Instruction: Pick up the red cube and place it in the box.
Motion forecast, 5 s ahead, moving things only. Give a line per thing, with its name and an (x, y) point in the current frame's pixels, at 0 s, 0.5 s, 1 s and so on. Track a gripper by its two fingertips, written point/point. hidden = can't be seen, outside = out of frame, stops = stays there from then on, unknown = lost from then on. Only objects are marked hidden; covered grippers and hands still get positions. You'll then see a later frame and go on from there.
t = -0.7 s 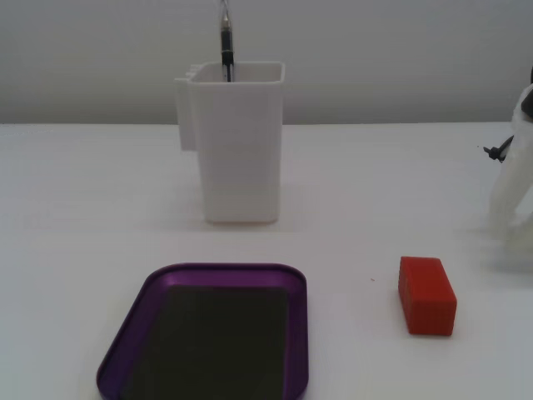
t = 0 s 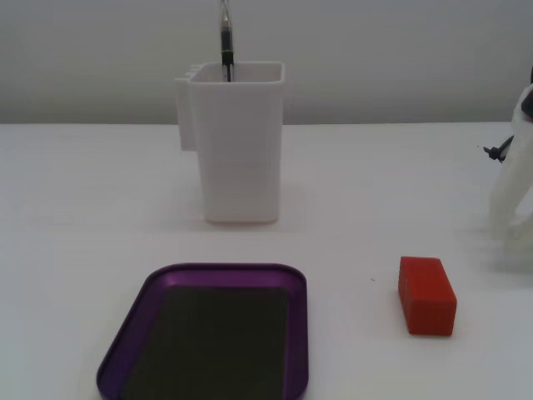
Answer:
red block: (427, 296) (427, 296) (427, 296) (427, 296) (427, 296) (427, 296) (427, 296) (427, 296) (427, 296) (440, 265) (402, 236)
white robot gripper: (496, 238)/(510, 252) (496, 238)/(510, 252) (496, 238)/(509, 253) (489, 228)/(504, 241) (474, 202)/(492, 211) (435, 237)/(494, 247) (395, 271)/(497, 283) (382, 290)/(485, 301) (395, 308)/(471, 312) (402, 272)/(477, 268) (352, 240)/(443, 231)

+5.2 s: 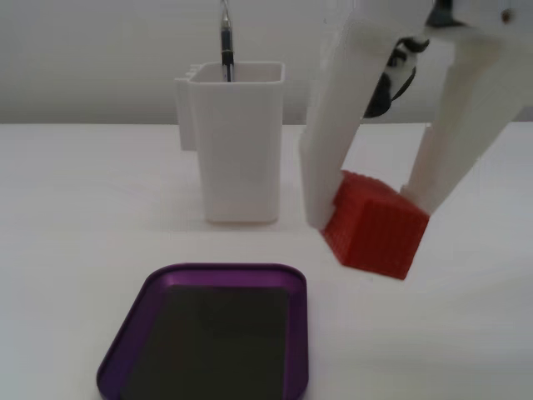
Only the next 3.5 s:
red block: (374, 224) (255, 279) (261, 321) (260, 320) (254, 334) stops
white robot gripper: (317, 227)/(418, 217) (220, 282)/(289, 292) (229, 324)/(292, 331) (229, 323)/(291, 331) (209, 319)/(292, 327) (187, 210)/(288, 225) (367, 79)/(460, 109) (455, 151)/(526, 181)

